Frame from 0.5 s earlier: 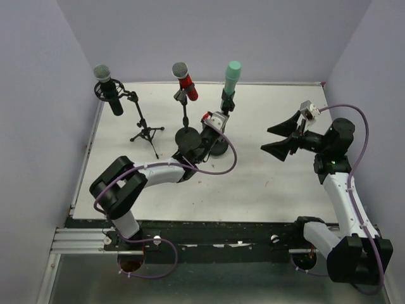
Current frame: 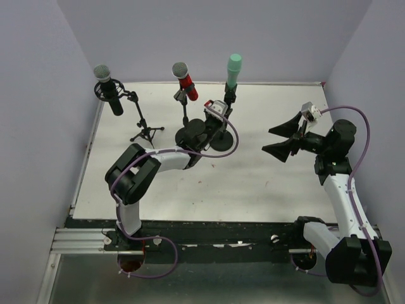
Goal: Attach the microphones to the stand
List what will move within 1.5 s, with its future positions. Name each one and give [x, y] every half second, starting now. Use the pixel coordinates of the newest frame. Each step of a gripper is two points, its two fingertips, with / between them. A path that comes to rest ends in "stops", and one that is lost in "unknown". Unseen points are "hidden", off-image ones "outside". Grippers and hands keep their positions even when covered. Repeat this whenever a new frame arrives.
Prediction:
robot's left gripper: [231, 108]/[231, 108] [218, 111]/[234, 120] [205, 126]/[222, 139] [145, 141]/[166, 150]
robot's right gripper: [263, 146]/[269, 130] [265, 146]/[271, 130] [272, 136]/[284, 124] [292, 119]/[310, 123]

